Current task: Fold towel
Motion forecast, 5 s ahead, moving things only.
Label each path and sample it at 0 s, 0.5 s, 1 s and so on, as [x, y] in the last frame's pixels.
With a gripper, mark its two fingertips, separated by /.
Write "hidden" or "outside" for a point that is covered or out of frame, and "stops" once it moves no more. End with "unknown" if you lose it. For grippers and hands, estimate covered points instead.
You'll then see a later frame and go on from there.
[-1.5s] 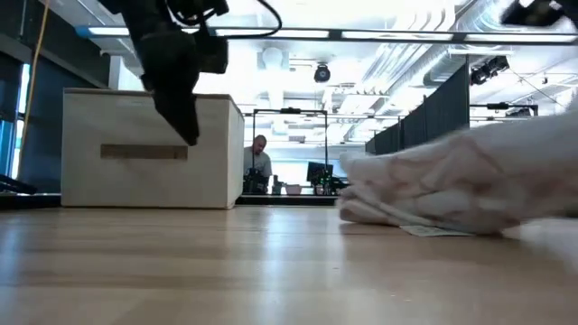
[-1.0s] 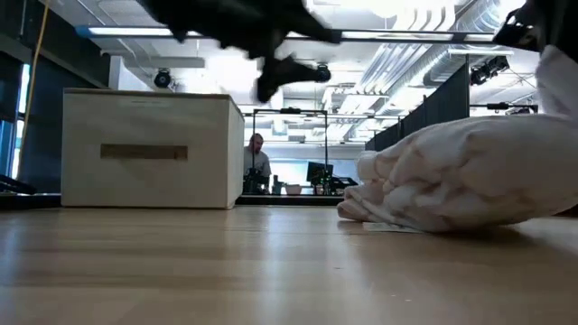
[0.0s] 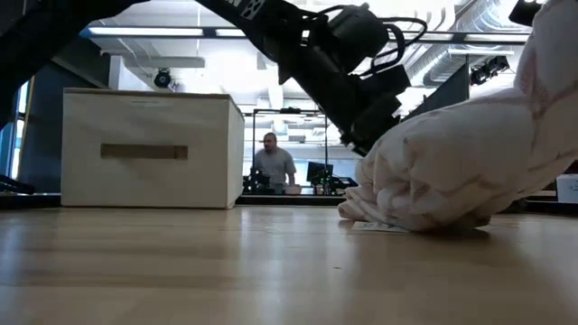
white towel with red checks: [483, 152] [455, 137] [428, 122] [402, 105] [370, 105] [303, 179] [297, 206] [297, 212] [283, 205] [296, 190] [262, 191]
left gripper: [397, 181]/[420, 167] outside outside outside outside [5, 95]/[14, 95] [2, 136]/[6, 133] [15, 166]/[18, 162] [54, 165]/[62, 161] [112, 105]/[119, 100] [25, 108]/[34, 102]
right gripper: [564, 0]/[576, 0] [529, 16]/[539, 19] [494, 33]/[502, 37] [474, 28]/[482, 32] [479, 0]/[488, 0] outside outside outside [438, 185]/[465, 185] [411, 186]/[425, 187] [373, 171]/[399, 183]

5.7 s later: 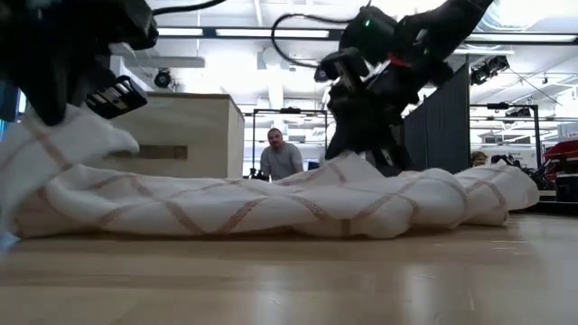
white towel with red checks: [257, 194] [284, 153] [271, 192] [269, 192] [268, 192] [270, 190] [287, 184] [304, 177] [307, 151] [347, 159] [357, 166]
left gripper: [51, 125]/[60, 121] [106, 68]/[114, 64] [3, 177]/[12, 172] [2, 180]/[10, 175] [1, 183]/[9, 178] [1, 180]/[10, 176] [4, 153]/[23, 155] [7, 127]/[37, 134] [34, 79]/[77, 100] [8, 111]/[23, 117] [58, 193]/[73, 189]
right gripper: [323, 167]/[359, 172] [374, 36]/[380, 42] [499, 162]/[509, 166] [482, 158]/[491, 162] [464, 154]/[473, 158] [449, 143]/[458, 146] [445, 102]/[453, 106] [441, 61]/[449, 66] outside [429, 0]/[437, 0] [419, 10]/[426, 15]

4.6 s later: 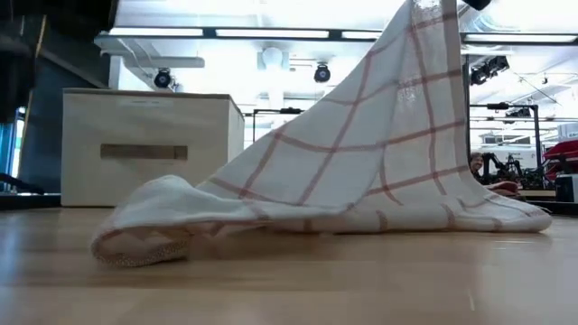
white towel with red checks: [357, 162] [357, 167] [357, 167] [352, 149] [314, 122] [313, 153] [321, 182] [332, 186] [343, 190] [348, 191] [354, 189]
left gripper: [0, 122]/[7, 123] [72, 211]/[89, 206] [155, 258]/[168, 255] [136, 136]/[146, 133] [117, 18]/[126, 14] outside [82, 142]/[94, 137] [128, 124]/[139, 120] [175, 106]/[183, 103] [191, 98]/[212, 84] [180, 115]/[213, 99]
right gripper: [429, 0]/[437, 0] [416, 13]/[424, 19] [420, 13]/[426, 19] [437, 0]/[444, 3] outside [529, 32]/[536, 39] outside outside [529, 84]/[537, 90] [525, 82]/[534, 89] [509, 74]/[517, 81]

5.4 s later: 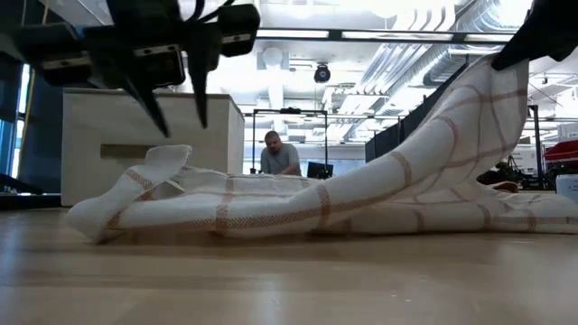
white towel with red checks: [361, 185] [361, 185] [361, 186] [361, 186] [361, 187] [358, 152] [355, 118] [337, 89] [263, 83] [311, 106] [347, 137]
left gripper: [168, 138]/[204, 129] [139, 171]/[182, 165] [144, 178]/[180, 173] [149, 186]/[178, 181] [154, 194]/[176, 189] outside outside outside outside outside outside

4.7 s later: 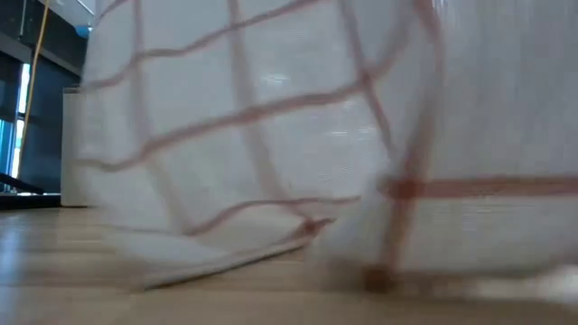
white towel with red checks: [343, 122] [350, 148] [368, 136] [368, 125] [362, 136] [365, 153] [364, 158] [360, 151] [360, 163] [351, 188] [342, 214]
left gripper: outside outside outside outside outside outside [245, 53]/[251, 49] [250, 38]/[256, 34] [223, 72]/[229, 68] [207, 135]/[214, 131] [191, 197]/[199, 193]
right gripper: outside outside outside outside outside outside [478, 34]/[484, 39] [468, 13]/[475, 18] [494, 76]/[500, 81] [527, 131]/[533, 136] [560, 186]/[565, 190]

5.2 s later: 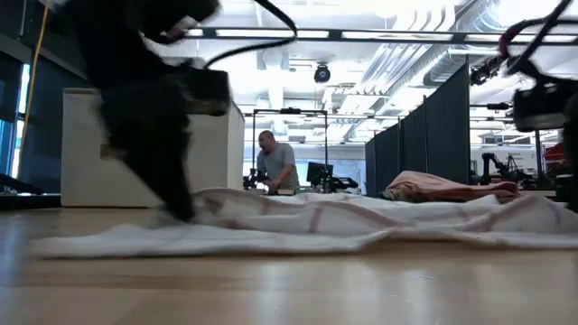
white towel with red checks: [339, 224] [303, 239] [303, 190] [306, 188] [310, 186] [312, 184] [312, 185] [306, 203] [297, 233] [289, 257] [289, 257]
left gripper: [185, 222]/[193, 218] [0, 190]/[0, 185] [147, 45]/[154, 41] [161, 38]/[168, 33] [175, 31]/[182, 26] [188, 23]/[194, 18] outside outside outside outside outside
right gripper: [573, 208]/[576, 212] outside [447, 13]/[453, 19] [444, 14]/[450, 20] [441, 15]/[446, 20] [440, 15]/[444, 21] outside outside outside outside outside

